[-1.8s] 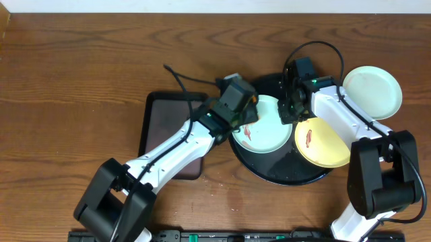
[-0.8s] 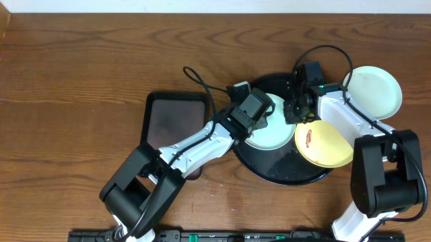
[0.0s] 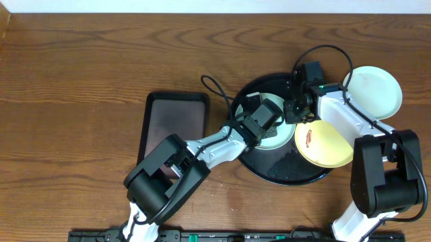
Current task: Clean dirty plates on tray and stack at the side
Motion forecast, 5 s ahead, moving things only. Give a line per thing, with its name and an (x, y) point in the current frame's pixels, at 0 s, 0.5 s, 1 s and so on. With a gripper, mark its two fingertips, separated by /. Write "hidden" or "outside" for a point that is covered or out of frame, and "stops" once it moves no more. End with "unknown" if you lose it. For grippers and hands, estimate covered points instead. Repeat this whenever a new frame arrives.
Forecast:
pale green plate: (266, 122) (266, 122) (266, 122) (266, 122) (266, 122) (266, 122) (266, 122) (266, 122) (266, 122) (263, 122) (298, 112)
orange and green sponge: hidden hidden hidden hidden (271, 103) hidden hidden hidden hidden hidden (166, 135)
robot's left gripper: (263, 122)/(264, 122) (239, 115)/(241, 115) (256, 105)/(257, 105) (242, 116)/(243, 116) (251, 102)/(252, 102) (264, 114)/(265, 113) (238, 108)/(240, 107) (259, 118)/(261, 117) (239, 123)/(240, 123) (200, 103)/(202, 103) (154, 126)/(155, 125)
robot's right gripper: (294, 115)/(294, 115) (294, 115)/(294, 115) (294, 115)/(294, 115) (294, 115)/(294, 115) (294, 115)/(294, 115) (294, 115)/(294, 115) (294, 115)/(294, 115) (294, 115)/(294, 115) (293, 115)/(293, 115) (293, 118)/(293, 118) (306, 86)/(306, 86)

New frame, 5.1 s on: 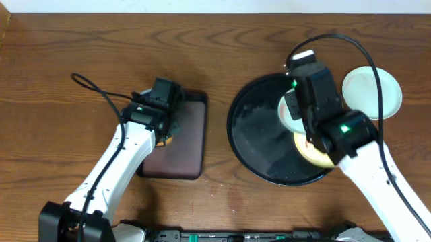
pale green plate: (306, 110) (308, 108) (308, 108) (308, 108) (307, 104) (295, 90) (288, 74) (291, 67) (292, 65) (343, 71) (395, 95)
robot's right gripper: (307, 82)/(307, 82) (322, 91)/(341, 89) (323, 108)/(354, 120) (328, 113)/(343, 120) (336, 112)/(336, 112) (331, 86)/(331, 86) (306, 62)/(306, 62) (308, 50)/(308, 50) (312, 49)/(312, 49) (371, 72)/(371, 72) (426, 113)/(426, 113)

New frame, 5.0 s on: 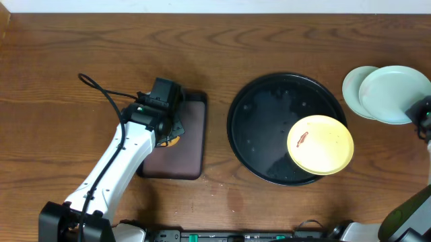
pale green plate: (395, 95) (379, 100) (371, 92) stops
yellow plate: (321, 145) (321, 145) (321, 145) (321, 145) (321, 145) (319, 145) (311, 131) (287, 121) (275, 119) (273, 121) (272, 122)
orange and green sponge: (170, 136) (170, 136) (170, 136) (170, 136) (170, 136) (170, 136) (170, 135) (171, 134) (173, 132) (176, 129) (177, 126)
robot's left gripper: (164, 131)/(165, 131) (164, 130)/(166, 130) (164, 130)/(166, 130) (164, 130)/(166, 130) (164, 131)/(165, 130) (164, 130)/(166, 130) (164, 130)/(166, 129) (165, 128)/(166, 127) (169, 127)/(171, 127) (174, 124)/(175, 124) (175, 121)/(176, 121)
robot's right gripper: (426, 113)/(426, 113) (403, 120)/(403, 120) (388, 99)/(406, 112) (348, 102)/(373, 117) (346, 145)/(376, 167) (344, 154)/(357, 165) (339, 149)/(339, 149) (314, 113)/(314, 113) (301, 121)/(301, 121) stops

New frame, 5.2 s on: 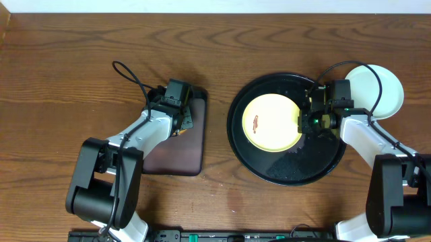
orange and green sponge: (178, 125) hidden (173, 106) (202, 107) (244, 112) (268, 117) (267, 107) (270, 109) (269, 117) (258, 104) hidden
robot's left gripper: (175, 122)/(176, 121) (168, 110)/(169, 109) (167, 126)/(169, 126) (190, 105)/(192, 104) (254, 106)/(256, 106) (259, 124)/(261, 124) (251, 108)/(252, 108) (269, 112)/(271, 112) (262, 123)/(264, 123) (259, 91)/(261, 91) (268, 116)/(269, 116)

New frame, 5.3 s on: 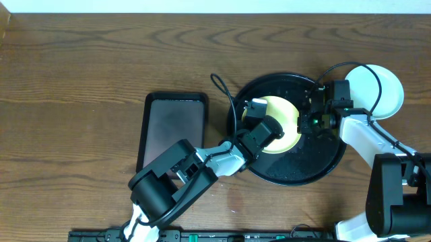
yellow plate: (271, 124) (276, 121) (283, 109) (291, 92) (300, 74) (319, 71) (346, 79) (377, 89) (375, 91) stops
robot's left gripper: (252, 117)/(253, 117) (207, 86)/(209, 86) (159, 121)/(160, 121) (151, 132)/(152, 132) (155, 135)/(157, 135) (156, 135)/(157, 135) (156, 135)/(158, 135) (156, 136)/(158, 135) (157, 134)/(158, 133) (158, 132)/(161, 130) (147, 136)/(170, 130)
robot's right gripper: (300, 123)/(300, 123) (300, 125)/(300, 125) (338, 84)/(338, 84) (352, 69)/(352, 69) (326, 54)/(326, 54) (306, 53)/(306, 53) (377, 69)/(377, 69) (419, 99)/(419, 99) (395, 76)/(414, 97) (346, 59)/(357, 71) (309, 70)/(329, 67)

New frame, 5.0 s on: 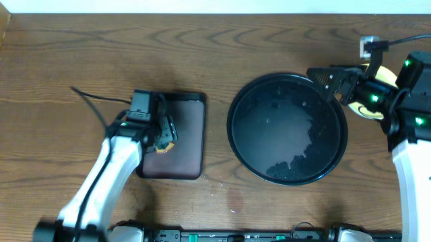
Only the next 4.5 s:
robot's left gripper: (147, 136)/(170, 130) (122, 130)/(152, 122) (120, 138)/(151, 131) (120, 138)/(151, 130) (120, 138)/(151, 131) (120, 138)/(151, 131) (120, 138)/(151, 131) (120, 138)/(151, 131) (120, 138)/(152, 131) (118, 143)/(151, 137)
robot's right gripper: (309, 70)/(329, 67) (303, 128)/(331, 119) (315, 159)/(353, 149) (315, 162)/(354, 152) (307, 157)/(346, 141) (305, 141)/(342, 130) (315, 138)/(352, 136) stops

